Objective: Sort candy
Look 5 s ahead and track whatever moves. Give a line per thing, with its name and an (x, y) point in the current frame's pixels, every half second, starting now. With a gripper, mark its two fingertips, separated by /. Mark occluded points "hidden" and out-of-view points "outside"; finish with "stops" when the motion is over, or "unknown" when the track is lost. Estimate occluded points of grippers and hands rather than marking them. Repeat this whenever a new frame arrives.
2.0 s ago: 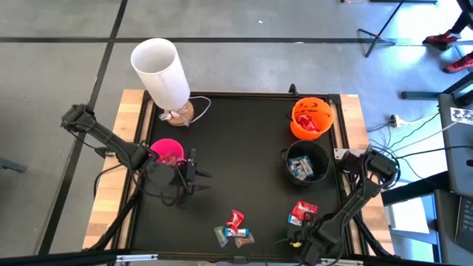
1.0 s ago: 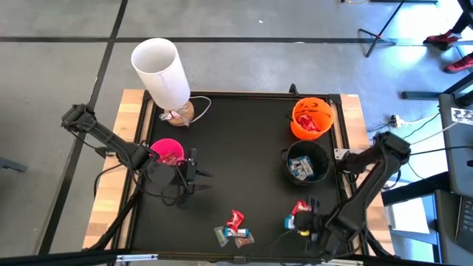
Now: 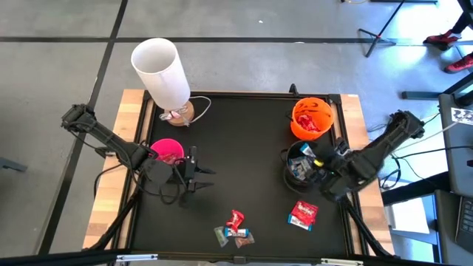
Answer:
blue and white candy bar: (308, 151) (305, 159) (303, 166) (305, 166) (306, 166) (306, 166) (306, 166) (306, 166) (306, 166) (306, 166) hidden
red candy packet: (300, 210) (300, 210) (300, 210) (300, 210) hidden hidden (299, 214) (299, 214) (290, 212) (276, 204) (259, 184)
red candy packet: (308, 213) (308, 213) (308, 213) (308, 213) hidden hidden hidden hidden (293, 216) (279, 208) (263, 187)
right gripper: (308, 155)/(311, 152) (304, 162)/(309, 155) (299, 171)/(306, 162) (293, 190)/(297, 180) (293, 208)/(296, 196) (297, 217)/(301, 205) (300, 220)/(305, 209) (301, 216)/(303, 213) (293, 216)/(294, 212) (279, 207)/(280, 204) (263, 186)/(263, 183)

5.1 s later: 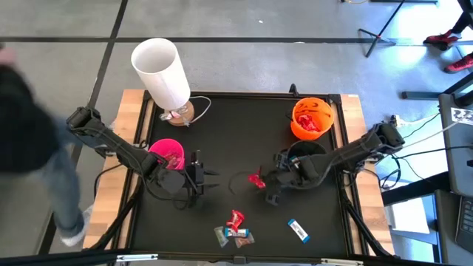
red candy packet: (256, 179) (245, 171) (244, 175) (243, 179) (243, 180) (242, 179) (241, 179) (241, 179) (241, 179) (241, 179) (238, 176)
red candy packet: (259, 182) (248, 173) hidden hidden hidden (254, 169) stops
right gripper: (259, 182)/(259, 178) (248, 173)/(248, 169) (248, 177)/(248, 168) (248, 180)/(249, 167) (246, 183)/(247, 169) (243, 184)/(245, 171) (240, 184)/(241, 172) (241, 182)/(241, 174) (241, 180)/(241, 175) stops

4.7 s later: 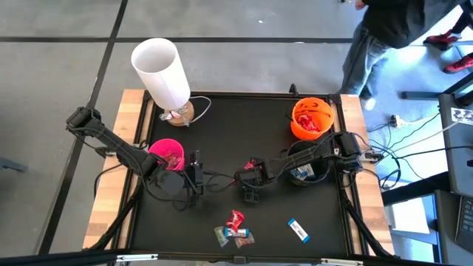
red candy packet: (241, 179) (236, 174) (255, 151) (279, 129) hidden hidden hidden (306, 120) stops
right gripper: (241, 180)/(241, 176) (238, 176)/(238, 172) (258, 154)/(259, 150) (291, 129)/(293, 123) (296, 130)/(299, 120) (276, 142)/(278, 131) (262, 156)/(264, 144) (255, 171)/(258, 159) (253, 173)/(257, 164) (253, 171)/(255, 166) (250, 169)/(251, 165)

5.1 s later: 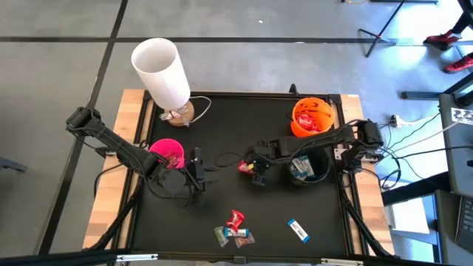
red candy packet: (248, 167) (255, 153) (284, 122) (307, 109) (309, 115) (305, 120) stops
red candy packet: (235, 219) (235, 219) (235, 219) (235, 219) (235, 219) (235, 219) (235, 219) (235, 219) (236, 218) (237, 211) (240, 201)
left gripper: (219, 170)/(219, 181) (219, 170)/(219, 182) (219, 171)/(219, 182) (219, 171)/(219, 182) (219, 171)/(219, 182) (219, 174)/(219, 185) (223, 204)/(220, 215) (231, 215)/(226, 225) (234, 216)/(231, 222) (234, 210)/(232, 214) (235, 201)/(234, 204)
right gripper: (248, 168)/(250, 165) (258, 154)/(259, 150) (287, 125)/(288, 121) (306, 113)/(308, 109) (307, 118)/(310, 109) (296, 121)/(299, 111) (288, 136)/(290, 126) (281, 146)/(282, 135) (278, 148)/(280, 137) (272, 158)/(272, 147) (264, 172)/(260, 161)

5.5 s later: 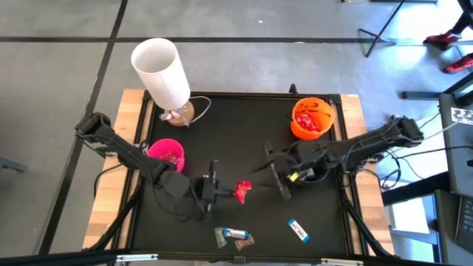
red candy packet: (242, 191) (242, 193) (242, 194) (250, 166) (260, 130) (299, 123) (306, 122) stops
greenish clear-wrapped candy: (220, 237) (220, 237) (220, 237) (220, 237) (220, 237) (220, 237) (220, 237) (220, 237) (220, 238) (220, 239) (206, 207)
left gripper: (236, 192)/(236, 195) (237, 192)/(236, 195) (237, 193)/(236, 196) (229, 189)/(228, 193) (218, 185)/(218, 189) (219, 186)/(219, 189) (217, 208)/(215, 214) (216, 226)/(212, 234) (219, 230)/(215, 237) (221, 234)/(218, 239) (206, 204)/(204, 208)
right gripper: (256, 185)/(250, 174) (251, 187)/(247, 180) (246, 189)/(244, 185) (255, 164)/(254, 160) (267, 133)/(267, 129) (303, 125)/(301, 117) (297, 140)/(297, 130) (287, 157)/(288, 145) (284, 165)/(286, 154) (282, 174)/(284, 163) (282, 174)/(284, 163)

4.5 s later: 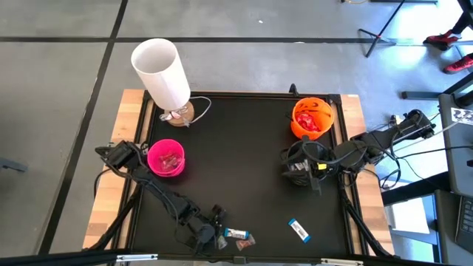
greenish clear-wrapped candy: (220, 239) (206, 207) (186, 170) hidden hidden hidden (171, 159) stops
left gripper: (221, 234)/(218, 239) (206, 204)/(204, 208) (181, 161)/(178, 167) (176, 151)/(171, 161) (189, 158)/(185, 171) (203, 166)/(200, 179) (215, 170)/(213, 184) (219, 170)/(217, 184) stops
right gripper: (282, 174)/(284, 163) (282, 174)/(284, 163) (282, 175)/(284, 164) (285, 181)/(286, 169) (294, 208)/(296, 196) (299, 228)/(302, 217) (297, 235)/(302, 224) (297, 234)/(302, 226) (298, 232)/(300, 228) (294, 219)/(296, 216) (290, 206)/(292, 203)

